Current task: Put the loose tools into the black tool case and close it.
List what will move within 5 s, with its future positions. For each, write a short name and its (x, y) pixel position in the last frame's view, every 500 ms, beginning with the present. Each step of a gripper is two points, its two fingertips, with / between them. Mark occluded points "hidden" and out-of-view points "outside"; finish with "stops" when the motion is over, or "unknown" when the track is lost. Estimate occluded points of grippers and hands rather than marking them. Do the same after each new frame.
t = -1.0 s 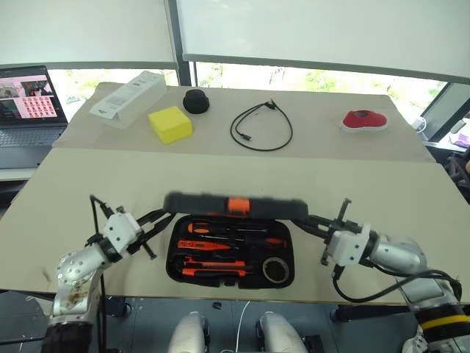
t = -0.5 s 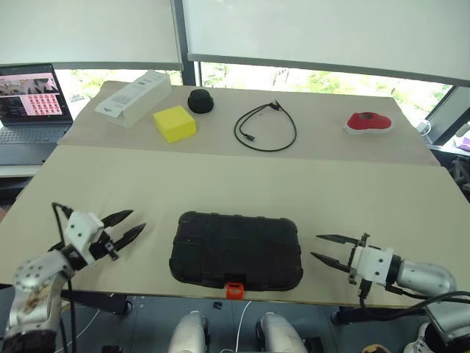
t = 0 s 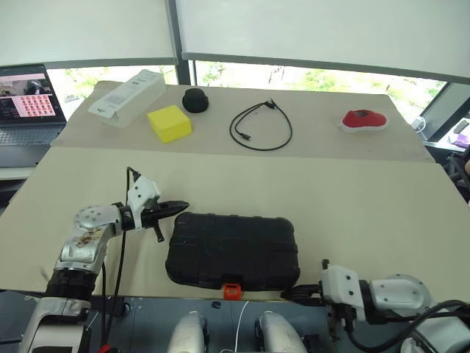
black tool case with orange latch: (232, 252) (234, 227) (237, 215) (239, 215) (239, 215) (239, 215) (239, 215) (239, 215) (239, 215) (238, 215) (234, 215)
left gripper: (189, 204)/(189, 205) (182, 212)/(182, 215) (183, 209)/(183, 212) (203, 197)/(204, 199) (239, 196)/(240, 198) (241, 193)/(241, 196) (240, 193)/(240, 196) (240, 194)/(240, 196) (241, 196)/(241, 198) (239, 197)/(239, 199) (237, 200)/(237, 203)
right gripper: (281, 294)/(281, 296) (268, 248)/(268, 251) (278, 230)/(278, 232) (287, 236)/(287, 238) (276, 239)/(276, 240) (272, 235)/(272, 237) (269, 231)/(269, 233) (268, 229)/(268, 231) (271, 234)/(271, 236) (266, 233)/(266, 235) (263, 230)/(263, 232)

